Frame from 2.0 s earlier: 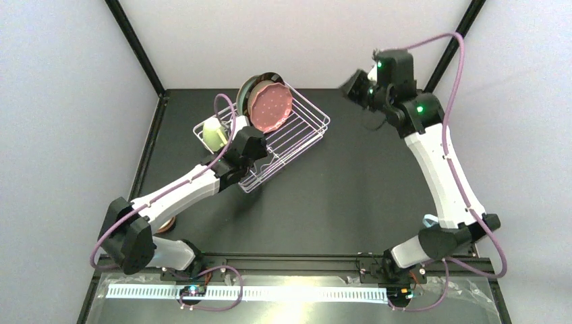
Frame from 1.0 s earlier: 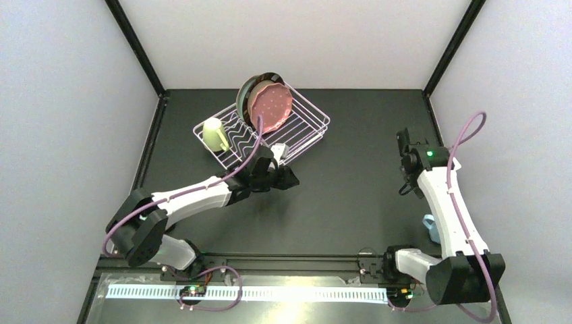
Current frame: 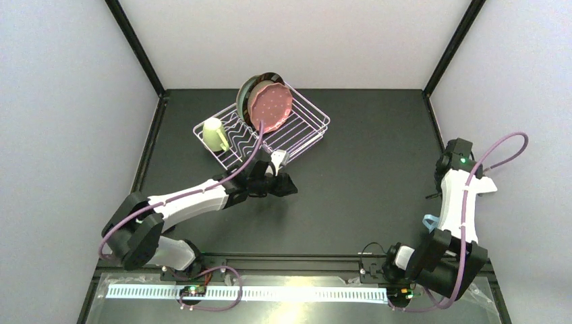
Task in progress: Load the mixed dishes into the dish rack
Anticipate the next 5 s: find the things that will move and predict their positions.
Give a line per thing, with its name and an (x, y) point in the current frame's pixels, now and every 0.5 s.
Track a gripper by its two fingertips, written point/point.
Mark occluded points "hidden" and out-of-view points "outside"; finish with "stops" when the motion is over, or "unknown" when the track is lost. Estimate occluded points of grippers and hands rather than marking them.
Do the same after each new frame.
light blue mug: (439, 231) (438, 230) (433, 214) (426, 190) (418, 166) (390, 147) (353, 132) (339, 128) (329, 133) stops
left gripper: (298, 191)/(296, 192) (297, 191)/(295, 193) (298, 189)/(296, 191) (300, 185)/(299, 188) (302, 181)/(301, 184) (308, 171)/(307, 174) (316, 157)/(314, 161) (320, 149)/(315, 158) (320, 144)/(317, 154) stops
right gripper: (434, 208)/(445, 210) (434, 217)/(444, 219) (428, 204)/(437, 208) (418, 177)/(426, 183) (407, 150)/(415, 158) (380, 133)/(386, 142) (347, 125)/(352, 130) (334, 122)/(338, 127) (326, 127)/(330, 131) stops

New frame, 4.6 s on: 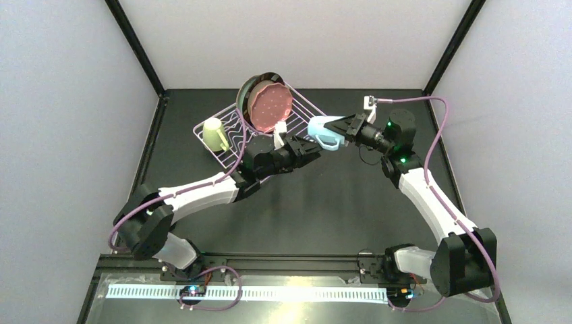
light blue mug: (326, 132) (324, 133) (323, 134) (320, 133) (317, 131) (313, 131) (311, 129) (310, 126) (309, 125) (299, 123) (280, 118)
left gripper: (323, 146)/(321, 156) (322, 144)/(320, 154) (322, 142)/(320, 151) (326, 142)/(322, 152) (333, 143)/(329, 153) (330, 144)/(328, 152) (324, 142)/(320, 150) (322, 141)/(316, 149) (322, 142)/(316, 149) (313, 140)/(307, 146) (295, 134)/(290, 141)
right gripper: (324, 124)/(328, 129) (322, 126)/(326, 130) (320, 128)/(324, 132) (318, 127)/(322, 131) (314, 126)/(318, 130) (310, 126)/(315, 130) (309, 125)/(314, 129) (308, 125)/(313, 129) (305, 127)/(310, 130) (306, 129)/(310, 132) (313, 131)/(316, 135)

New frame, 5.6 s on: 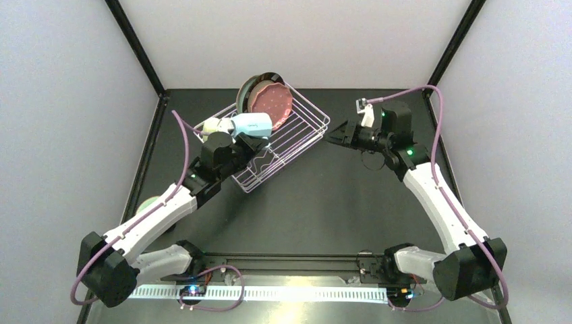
light blue mug: (252, 126) (245, 137) (241, 147) (240, 156) hidden hidden hidden (239, 158) stops
left gripper: (269, 141)/(265, 145) (265, 151)/(262, 156) (262, 160)/(258, 165) (258, 166)/(254, 171) (258, 168)/(254, 173) (256, 170)/(252, 175) (256, 170)/(252, 175) (256, 169)/(251, 173) stops
right gripper: (325, 135)/(328, 141) (326, 145)/(328, 149) (326, 152)/(327, 154) (325, 153)/(326, 156) (324, 155)/(325, 158) (324, 158)/(324, 160) stops

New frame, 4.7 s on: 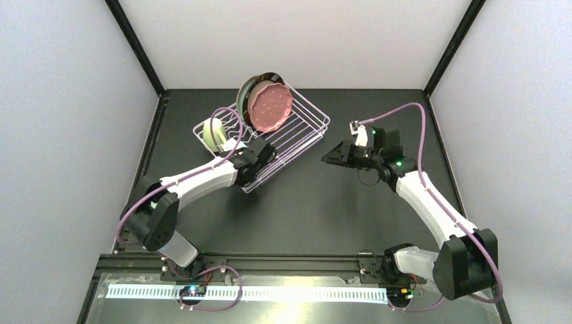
left gripper: (254, 166)/(249, 171) (253, 166)/(248, 170) (253, 166)/(248, 170) (254, 165)/(245, 171) (253, 164)/(242, 170) (251, 159)/(239, 167) (235, 157)/(226, 167) (206, 164)/(202, 175) (198, 182)/(192, 193) (203, 206)/(196, 215) (199, 171)/(191, 178)
right gripper: (321, 158)/(322, 161) (321, 158)/(322, 161) (320, 158)/(321, 161) (320, 158)/(321, 161) (320, 158)/(321, 161) (320, 151)/(321, 154) (293, 137)/(295, 140) (250, 148)/(252, 151) (245, 161)/(247, 165) (264, 165)/(266, 168) (272, 167)/(273, 170)

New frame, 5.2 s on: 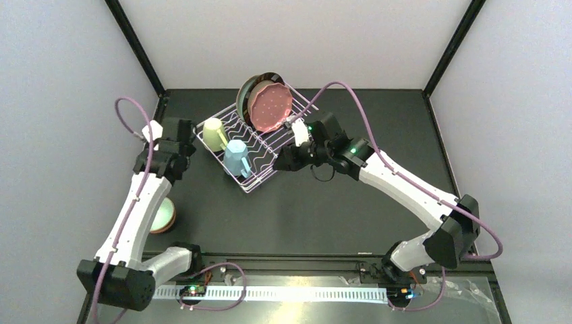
pale green bowl: (156, 214) (156, 214) (156, 214) (156, 214) (156, 214) (157, 215) (161, 220) (165, 225) (165, 224) (171, 219) (185, 210)
orange patterned bowl: (159, 218) (159, 218) (159, 218) (159, 218) (159, 218) (160, 218) (163, 222) (167, 226) (167, 225) (172, 220) (185, 210)
left gripper: (195, 148)/(187, 152) (182, 192)/(170, 193) (177, 199)/(166, 199) (172, 205)/(162, 205) (172, 206)/(162, 210) (174, 205)/(164, 214) (175, 208)/(168, 215) (177, 210)/(172, 217) (177, 210)/(173, 216) (182, 204)/(178, 210) (196, 198)/(192, 203)
right gripper: (273, 166)/(274, 169) (276, 165)/(277, 167) (281, 167)/(283, 170) (286, 168)/(287, 171) (288, 165)/(289, 168) (288, 164)/(290, 166) stops

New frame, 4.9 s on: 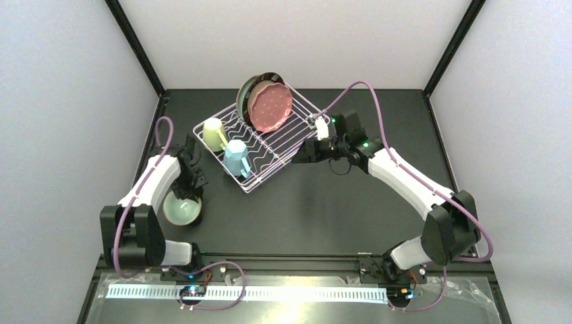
pale green bowl: (182, 208) (194, 218) (200, 225) (200, 221) (201, 217) (204, 211) (205, 204) (204, 197) (202, 191) (200, 186) (200, 183)
orange patterned bowl: (183, 209) (193, 213) (197, 212) (199, 210) (198, 209) (195, 210) (192, 211) (189, 211) (185, 210) (182, 208) (181, 207)
left gripper: (193, 195)/(189, 200) (206, 207)/(203, 212) (212, 214)/(209, 219) (212, 210)/(209, 215) (212, 206)/(209, 211) (214, 201)/(211, 206) (215, 195)/(212, 199) (214, 189)/(211, 193) (213, 183)/(209, 188) (211, 178)/(208, 183) (212, 175)/(208, 180)

